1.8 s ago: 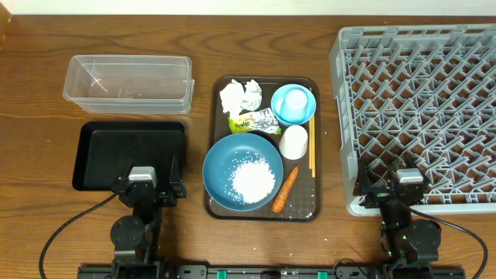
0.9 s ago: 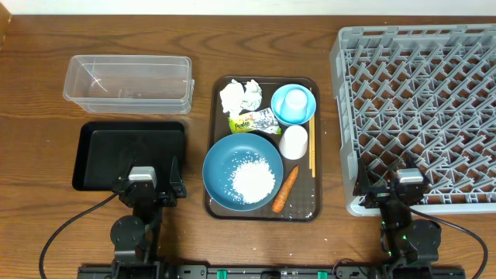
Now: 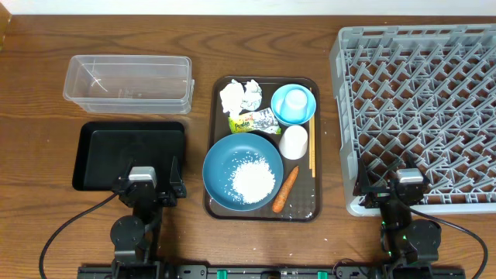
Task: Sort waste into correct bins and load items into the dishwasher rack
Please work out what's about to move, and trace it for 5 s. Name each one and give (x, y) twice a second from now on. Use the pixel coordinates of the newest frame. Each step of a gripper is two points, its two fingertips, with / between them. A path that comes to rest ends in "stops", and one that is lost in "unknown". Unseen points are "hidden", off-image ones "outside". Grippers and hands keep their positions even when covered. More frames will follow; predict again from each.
robot's left gripper: (135, 160)/(176, 161) (135, 160)/(176, 161) (163, 159)/(198, 168) (182, 162)/(210, 179) (182, 156)/(212, 162) (203, 169)/(239, 172) (245, 168)/(282, 176) (254, 164)/(292, 167) (264, 167)/(303, 173) (266, 179)/(296, 185) (274, 182)/(290, 186)

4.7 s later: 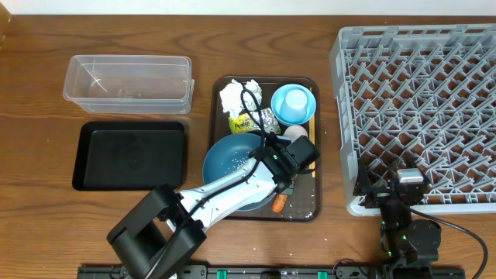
large blue plate: (243, 171) (241, 171) (240, 171) (229, 166) (219, 160) (208, 154) (195, 148) (173, 137) (151, 128) (145, 134) (139, 139)
pile of white rice: (253, 181) (251, 181) (250, 181) hidden hidden hidden (200, 165) (178, 155) (156, 145) (148, 152) (140, 158)
black rectangular bin: (129, 156) (129, 156) (129, 156) (128, 156) (126, 155) (124, 155) (119, 155) stops
robot's left gripper: (270, 180)/(292, 185) (276, 184)/(290, 187) (283, 188)/(288, 189) (286, 187)/(287, 187) (279, 173)/(280, 173) (245, 148)/(246, 148) (236, 140)/(237, 140) (205, 122)/(206, 121) (177, 100)/(178, 100) (159, 101)/(159, 100) (141, 110)/(141, 109)

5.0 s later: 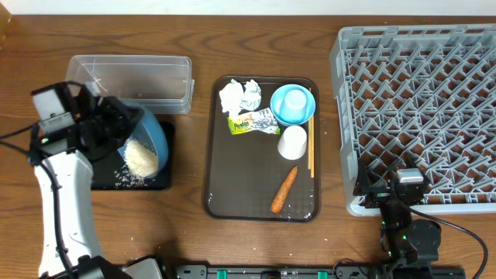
large blue plate: (139, 139) (130, 136) (120, 132) (110, 129) (104, 129) (110, 133) (115, 136) (122, 135) (137, 136) (184, 144) (224, 152)
pile of white rice: (140, 158) (136, 160) (131, 163) (126, 165) (124, 164) stops
robot's left gripper: (141, 110)/(141, 109) (116, 107)/(116, 107) (105, 106)/(105, 105) (88, 110)/(88, 110) (82, 114)/(82, 114) (87, 118)/(87, 118) (89, 118)/(88, 117) (95, 116)/(95, 115) (135, 118)/(136, 117) (214, 144)/(215, 144) (267, 155)/(268, 155)

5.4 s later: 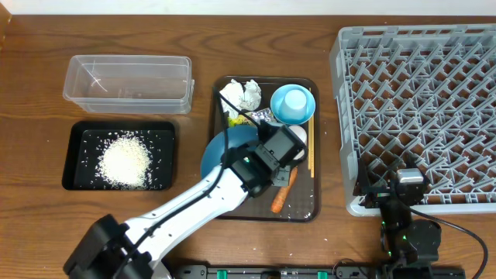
robot's left gripper: (282, 168)/(283, 169) (279, 172)/(290, 174) (293, 197)/(304, 201) (289, 199)/(301, 205) (288, 197)/(300, 203) (287, 197)/(303, 205) (289, 202)/(305, 209) (295, 204)/(312, 211) (295, 198)/(314, 202) (297, 198)/(307, 200) (296, 202)/(303, 203)

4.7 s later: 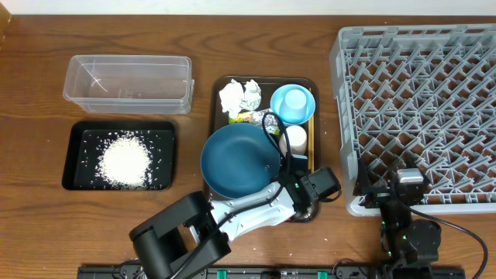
orange carrot: hidden hidden (258, 177) (197, 160) (137, 143) (129, 147) (134, 155) stops
robot's left gripper: (296, 199)/(303, 201) (306, 200)/(313, 201) (237, 155)/(245, 153) (131, 135)/(135, 129) (124, 140)/(127, 134) (129, 150)/(133, 144) (127, 159)/(135, 146) (122, 158)/(130, 145) (184, 133)/(191, 129) (250, 159)/(251, 159) (263, 178)/(263, 178)

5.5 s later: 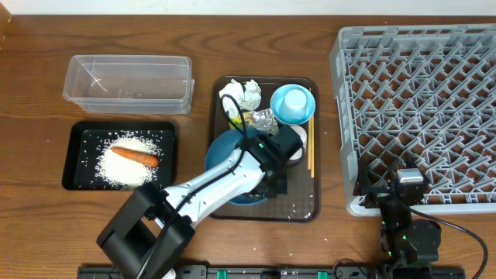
large blue plate: (244, 166) (257, 175) (267, 183) stops
robot's left gripper: (277, 196)/(278, 196) (294, 216)/(296, 216) (238, 158)/(270, 154) (223, 91)/(258, 87) (232, 89)/(265, 85) (238, 95)/(271, 92) (239, 96)/(271, 94) (239, 99)/(268, 98) (247, 106)/(269, 106) (255, 103)/(261, 103) (252, 108)/(257, 108)

